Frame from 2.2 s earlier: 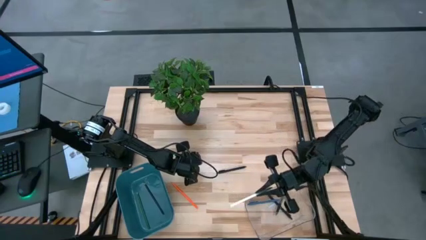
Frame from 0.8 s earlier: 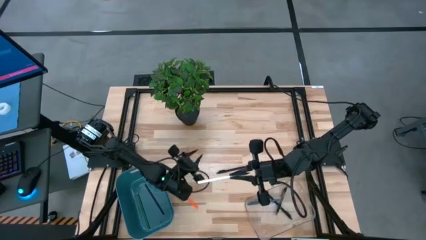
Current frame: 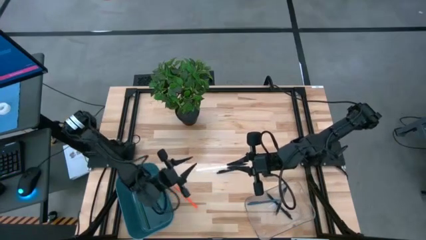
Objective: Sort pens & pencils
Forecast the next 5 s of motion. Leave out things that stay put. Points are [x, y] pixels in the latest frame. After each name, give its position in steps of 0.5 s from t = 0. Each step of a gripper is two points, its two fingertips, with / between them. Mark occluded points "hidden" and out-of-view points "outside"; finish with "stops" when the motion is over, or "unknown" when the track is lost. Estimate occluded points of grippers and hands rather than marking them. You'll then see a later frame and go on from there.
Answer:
white pencil: [220, 167] [218, 164] [216, 160] [213, 159] [213, 159] [210, 157] [206, 157] stops
robot's left gripper: [193, 156]/[196, 162] [197, 163]/[199, 170] [198, 160]/[200, 168] [197, 158]/[198, 166] [199, 158]/[199, 166] [199, 158]/[199, 166] [200, 158]/[200, 166] stops
robot's right gripper: [228, 167]/[228, 165] [227, 163]/[227, 162] [225, 159]/[225, 158] [221, 159]/[221, 157] [221, 159]/[221, 157] [219, 156]/[219, 154] [213, 155]/[213, 154] stops

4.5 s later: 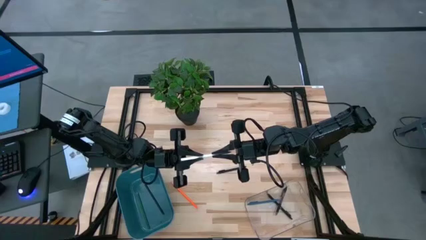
white pencil: [205, 156] [205, 156] [206, 156] [207, 155] [193, 162] [174, 169] [162, 180] [152, 188] [150, 190] [149, 191] [148, 193]
robot's left gripper: [203, 157]/[203, 158] [203, 157]/[203, 158] [203, 157]/[203, 158] [205, 157]/[205, 157] [201, 164]/[201, 165] [174, 168]/[174, 169] [160, 180]/[160, 180] [153, 188]/[153, 189] [150, 187]/[150, 187] [150, 195]/[150, 195] [151, 193]/[150, 196]
robot's right gripper: [213, 156]/[213, 154] [213, 156]/[213, 154] [214, 161]/[212, 149] [220, 161]/[220, 147] [240, 167]/[239, 153] [244, 175]/[242, 163] [243, 172]/[242, 160] [241, 168]/[240, 156] stops

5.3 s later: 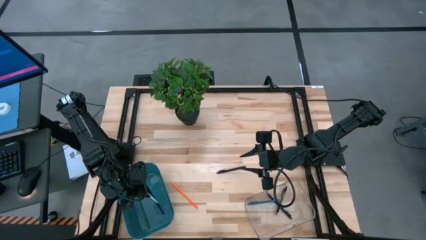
white pencil: [149, 195] [153, 197] [162, 197] stops
robot's left gripper: [150, 193]/[149, 196] [146, 188]/[145, 191] [156, 191]/[154, 195] [156, 182]/[155, 186] [173, 158]/[173, 162] [186, 161]/[186, 164] [186, 161]/[186, 165] [190, 160]/[190, 164] [194, 162]/[194, 165] stops
robot's right gripper: [242, 168]/[240, 156] [242, 168]/[240, 156] [242, 169]/[241, 156] [243, 168]/[242, 157] [239, 159]/[240, 148] [235, 160]/[234, 150] [236, 164]/[235, 154] [239, 163]/[240, 154] [239, 167]/[239, 158] [237, 171]/[236, 162] [240, 170]/[239, 161]

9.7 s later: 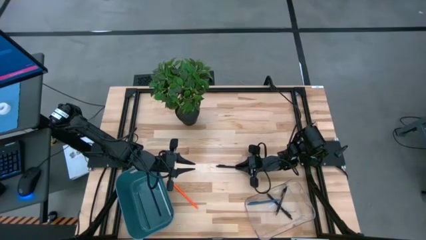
black pen: [231, 167] [231, 167] [231, 167] [231, 167] [230, 167] [230, 166] [236, 158] [244, 152] [251, 153] [263, 168] [278, 192]
robot's right gripper: [237, 170]/[237, 168] [237, 170]/[237, 168] [237, 170]/[237, 168] [237, 170]/[237, 168] [236, 169]/[236, 167] [235, 167]/[235, 165] [240, 160]/[240, 158] [249, 149]/[249, 147] [256, 150]/[256, 147] [262, 166]/[261, 164] [278, 191]/[276, 188]

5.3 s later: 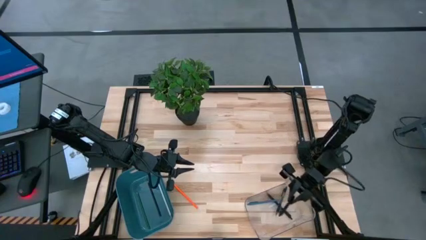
black pen: [286, 207] [284, 217] [279, 216] [280, 215] [277, 216] stops
robot's left gripper: [194, 165]/[194, 169] [194, 165]/[194, 169] [194, 165]/[194, 169] [194, 165]/[194, 169] [194, 165]/[194, 169] [194, 162]/[194, 165] [193, 167]/[193, 171] [187, 175]/[186, 178] [188, 178]/[187, 181] [189, 191]/[188, 194] [185, 195]/[184, 197]
robot's right gripper: [291, 203]/[288, 200] [290, 213]/[288, 211] [287, 213]/[285, 211] [289, 210]/[288, 208] [290, 211]/[287, 207] [273, 189]/[271, 184] [251, 167]/[251, 163] [245, 157]/[245, 153] stops

